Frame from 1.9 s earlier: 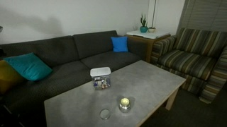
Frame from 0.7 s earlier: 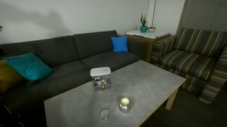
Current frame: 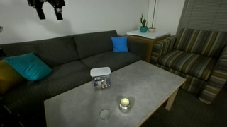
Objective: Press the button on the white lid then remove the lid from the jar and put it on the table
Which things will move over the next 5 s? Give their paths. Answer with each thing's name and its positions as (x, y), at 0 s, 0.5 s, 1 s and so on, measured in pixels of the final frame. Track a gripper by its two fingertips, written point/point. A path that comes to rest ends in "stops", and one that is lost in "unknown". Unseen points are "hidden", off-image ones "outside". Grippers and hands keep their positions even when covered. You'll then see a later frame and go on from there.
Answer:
gripper: (62, 19)/(46, 19) (65, 21)/(49, 21) (85, 41)/(71, 40) (93, 51)/(81, 50) (94, 51)/(83, 49) (101, 60)/(91, 58) (101, 67)/(95, 66) (99, 69)/(99, 69) (98, 69)/(98, 69) (100, 68)/(100, 68) (101, 70)/(101, 70)

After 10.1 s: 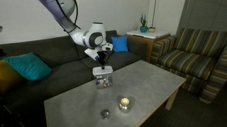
gripper: (104, 69)/(104, 69) (103, 70)/(103, 70) (103, 71)/(103, 71) (104, 72)/(104, 72) (103, 72)/(103, 72) (102, 69)/(101, 69) (104, 70)/(98, 68) (105, 70)/(97, 68) (105, 72)/(97, 70) stops

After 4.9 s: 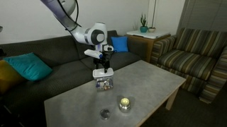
white lid: (103, 73) (103, 73) (104, 73) (104, 73) (104, 73) (104, 71) (103, 68) (102, 71) (100, 81) (94, 91) (90, 96)
gripper: (106, 72)/(98, 69) (107, 73)/(99, 70) (107, 72)/(102, 70) (108, 72)/(103, 70) (108, 72)/(103, 70) (108, 71)/(103, 69) (107, 66)/(103, 64) (106, 68)/(101, 66) (105, 79)/(100, 77) (100, 91)/(95, 87) (96, 96)/(90, 92)

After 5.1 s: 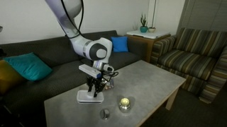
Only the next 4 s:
gripper: (96, 96)/(90, 92) (98, 97)/(93, 93) (99, 96)/(94, 93) (99, 96)/(94, 93) (96, 96)/(92, 93) (97, 95)/(92, 92) (97, 94)/(92, 91) (99, 94)/(91, 89) (103, 89)/(95, 84)

